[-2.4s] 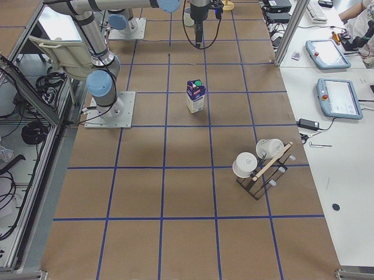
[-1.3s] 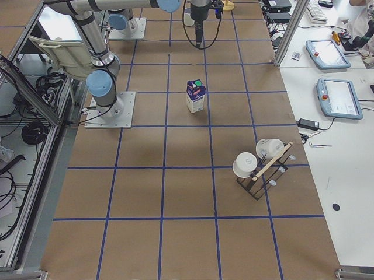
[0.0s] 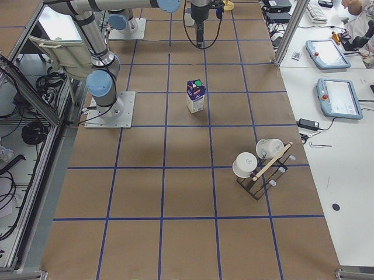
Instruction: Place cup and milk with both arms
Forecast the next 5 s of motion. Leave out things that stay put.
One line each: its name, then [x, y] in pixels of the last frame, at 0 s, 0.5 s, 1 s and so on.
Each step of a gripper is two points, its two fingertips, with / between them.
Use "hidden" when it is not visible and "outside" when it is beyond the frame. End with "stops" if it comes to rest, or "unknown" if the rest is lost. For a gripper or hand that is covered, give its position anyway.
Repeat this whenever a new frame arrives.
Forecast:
left gripper: [199, 47]/[199, 43] [199, 47]/[199, 43] [199, 48]/[199, 44] [198, 49]/[198, 45] [199, 50]/[199, 45] [200, 50]/[200, 46] [200, 53]/[201, 49] [200, 59]/[202, 55] [202, 69]/[202, 64] [205, 80]/[203, 75] [203, 84]/[201, 79]

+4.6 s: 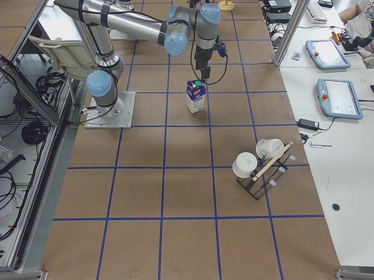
blue and white milk carton: [196, 96] [196, 96] [196, 96] [197, 96] [198, 97] [200, 97] [207, 88] [216, 79] [225, 69] [227, 66] [225, 64]
white cup: hidden hidden [200, 18] [204, 28] [211, 43] [217, 57] stops
left gripper: [205, 81]/[203, 76] [203, 84]/[201, 79] [201, 87]/[198, 83] [201, 88]/[198, 83] [202, 88]/[199, 83] [203, 88]/[200, 83] [210, 79]/[208, 75] [218, 69]/[217, 65] [226, 59]/[226, 55] [227, 57]/[228, 53] [226, 54]/[226, 51]
right gripper: outside outside [203, 15]/[206, 15] [207, 25]/[211, 25] [213, 38]/[217, 38] [219, 52]/[223, 52] outside outside outside outside outside

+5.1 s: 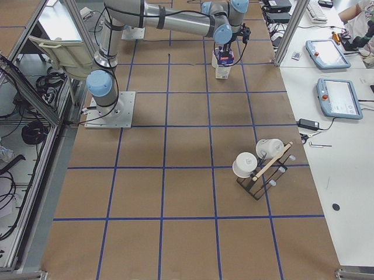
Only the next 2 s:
left gripper: [225, 54]/[226, 50] [225, 53]/[226, 50] [225, 53]/[226, 50] [222, 52]/[223, 48] [215, 48]/[216, 44]

